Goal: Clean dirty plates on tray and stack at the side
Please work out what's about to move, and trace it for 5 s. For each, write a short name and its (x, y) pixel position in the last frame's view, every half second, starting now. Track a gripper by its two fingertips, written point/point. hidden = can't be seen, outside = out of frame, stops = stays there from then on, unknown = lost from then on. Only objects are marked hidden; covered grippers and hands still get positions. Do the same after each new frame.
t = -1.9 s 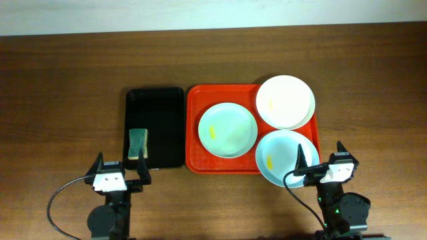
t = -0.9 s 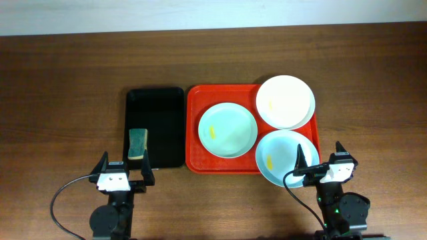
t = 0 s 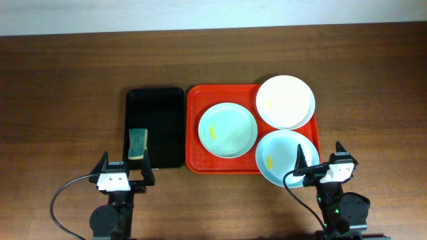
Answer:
robot's left gripper: (106, 154)/(143, 151) (106, 154)/(143, 151) (106, 154)/(143, 151) (106, 154)/(143, 151) (106, 154)/(143, 151) (106, 154)/(143, 151) (106, 154)/(143, 151) (106, 154)/(143, 151) (111, 152)/(148, 152) (98, 144)/(143, 149) (33, 116)/(105, 124)
robot's right gripper: (300, 145)/(335, 143) (300, 145)/(335, 143) (300, 145)/(335, 143) (300, 145)/(335, 143) (300, 145)/(335, 143) (300, 145)/(335, 143) (300, 145)/(335, 143) (300, 145)/(335, 143) (300, 145)/(334, 143) (312, 141)/(351, 136) (335, 110)/(385, 101)

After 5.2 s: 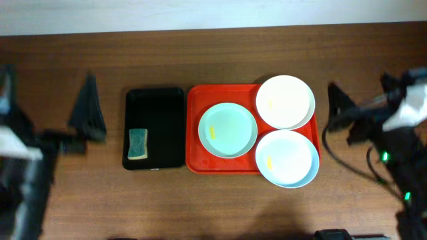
robot's left gripper: (21, 60)/(97, 68) (78, 55)/(131, 59) (122, 105)/(160, 104) (135, 130)/(168, 127) (131, 131)/(164, 129) (123, 131)/(157, 127) (127, 126)/(153, 123) (128, 126)/(152, 123) (128, 125)/(152, 123) (129, 124)/(152, 121) (127, 132)/(147, 131)
robot's right gripper: (330, 81)/(379, 73) (298, 87)/(335, 86) (294, 105)/(314, 106) (267, 125)/(286, 125) (258, 125)/(276, 126) (251, 133)/(258, 133) (251, 129)/(257, 129) (247, 131)/(258, 132) (254, 130)/(256, 130) stops

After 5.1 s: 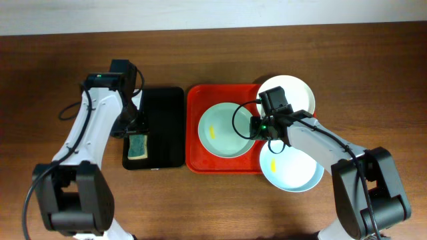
green and yellow sponge: (138, 144) (138, 144) (142, 144) (145, 144) stops
robot's left gripper: (128, 134)/(146, 133) (130, 140)/(148, 139) (129, 147)/(143, 146) (138, 146)/(155, 144) (122, 120)/(155, 115) (139, 134)/(153, 133) (137, 138)/(151, 137) (141, 143)/(149, 142) (140, 143)/(150, 142) (142, 142)/(147, 141) (145, 143)/(148, 142)

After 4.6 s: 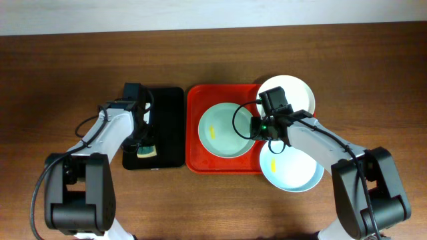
green and yellow sponge: (146, 143) (147, 143) (144, 122) (147, 110) (162, 107) (177, 109) (180, 111) (170, 120) (166, 130) (165, 134) (165, 134)
robot's left gripper: (141, 142)/(148, 141) (146, 143)/(146, 143) (139, 117)/(139, 117) (141, 110)/(141, 110) (157, 102)/(157, 102) (176, 106)/(176, 106) (181, 109)/(181, 109) (169, 121)/(169, 121) (164, 126)/(164, 126) (164, 132)/(164, 132) (165, 131)/(165, 131)

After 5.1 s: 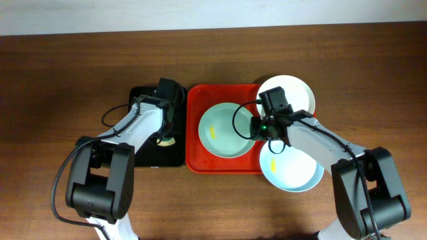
green and yellow sponge: (165, 133) (164, 121) hidden hidden hidden hidden (148, 113) (150, 116) (153, 119) (156, 122) (157, 123)
robot's left gripper: (165, 131)/(165, 131) (160, 117)/(160, 117) (158, 125)/(158, 125) (158, 133)/(158, 133) (158, 131)/(158, 131) (142, 105)/(142, 105) (144, 111)/(144, 111) (154, 121)/(154, 121) stops
robot's right gripper: (255, 130)/(258, 130) (255, 130)/(258, 130) (255, 130)/(258, 130) (255, 130)/(258, 130) (255, 130)/(258, 130) (249, 130)/(262, 131) (256, 133)/(256, 133) (243, 133)/(254, 138) (249, 134)/(256, 136) (252, 132)/(252, 132) (248, 135)/(248, 135)

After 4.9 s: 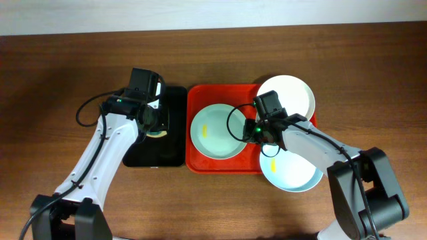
green and yellow sponge: (157, 123) (157, 122) (150, 107) (179, 117) (203, 125) (204, 125) (206, 125) (206, 127) (207, 127) (211, 119) (210, 121)
robot's left gripper: (155, 120)/(155, 120) (155, 118)/(155, 118) (150, 101)/(150, 101) (194, 112)/(194, 112) (204, 121)/(204, 121) (204, 121)/(204, 121) (208, 122)/(208, 122) (205, 123)/(205, 123) (207, 126)/(207, 126) (223, 127)/(223, 127) (211, 117)/(211, 117)

